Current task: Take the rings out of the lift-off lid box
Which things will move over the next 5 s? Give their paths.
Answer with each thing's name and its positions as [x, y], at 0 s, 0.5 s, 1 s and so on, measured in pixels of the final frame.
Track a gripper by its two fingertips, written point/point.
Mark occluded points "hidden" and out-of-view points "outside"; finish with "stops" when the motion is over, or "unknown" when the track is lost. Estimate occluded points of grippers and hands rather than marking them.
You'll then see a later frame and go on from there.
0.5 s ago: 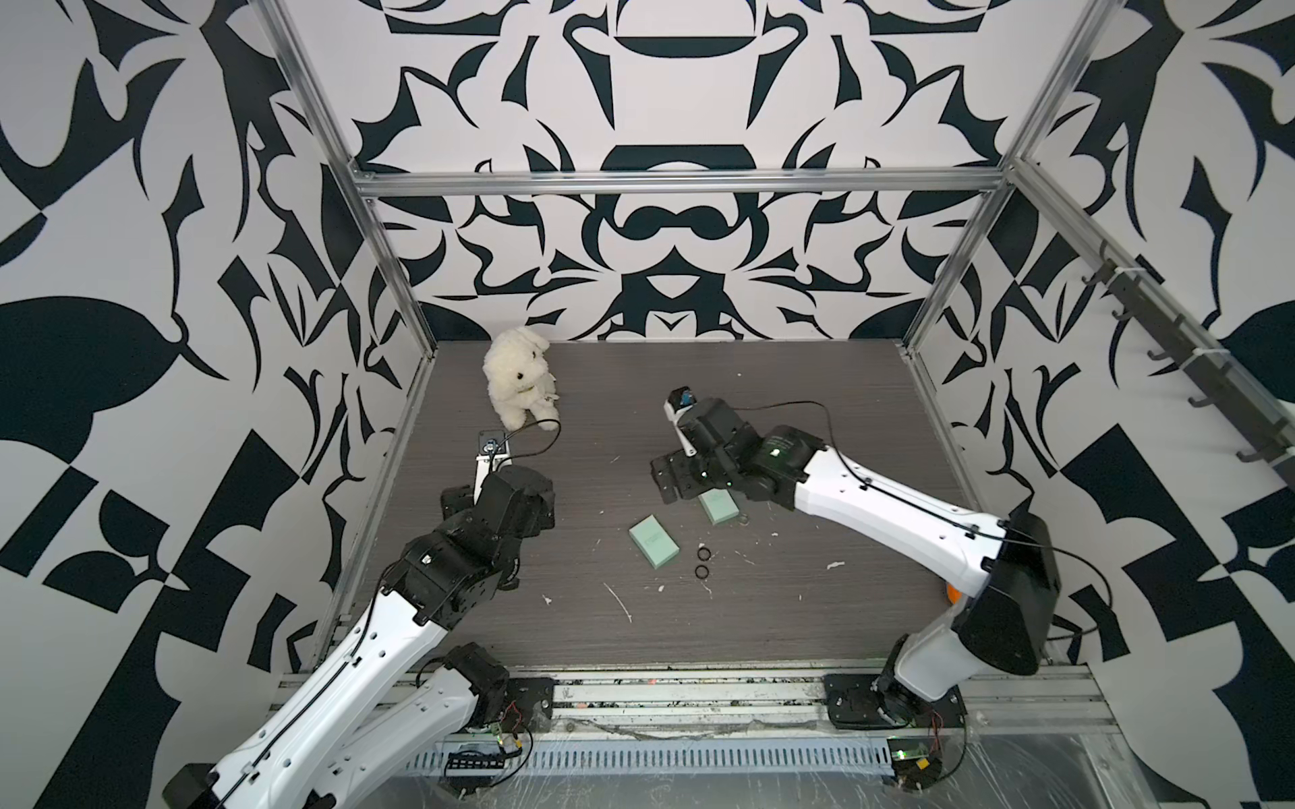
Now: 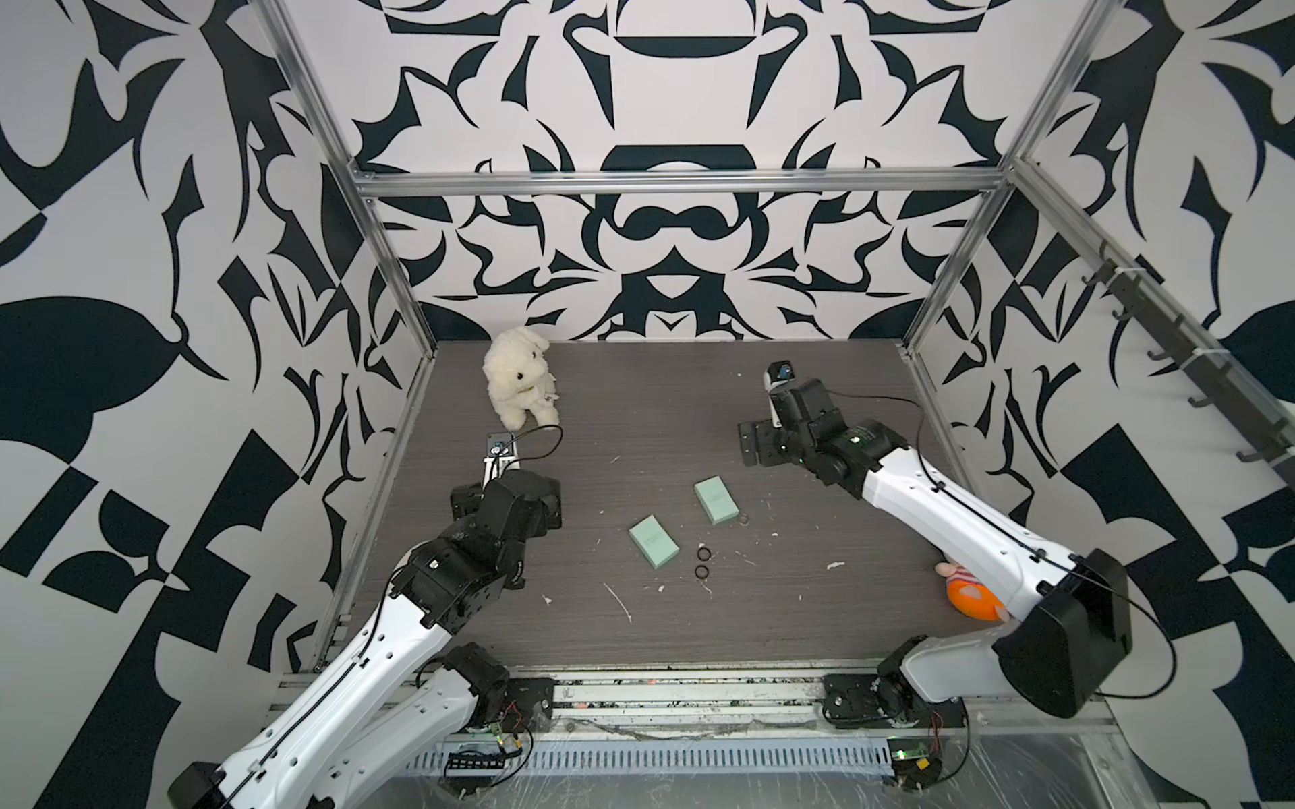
robot's left gripper: [481, 484]/[544, 480] [512, 458]/[572, 457] [478, 450]/[533, 436] [460, 453]/[514, 438] [456, 460]/[508, 444] stops
robot's right gripper: [743, 432]/[797, 423] [828, 439]/[886, 443] [860, 455]/[915, 467] [853, 460]/[906, 471] [831, 458]/[882, 464] stops

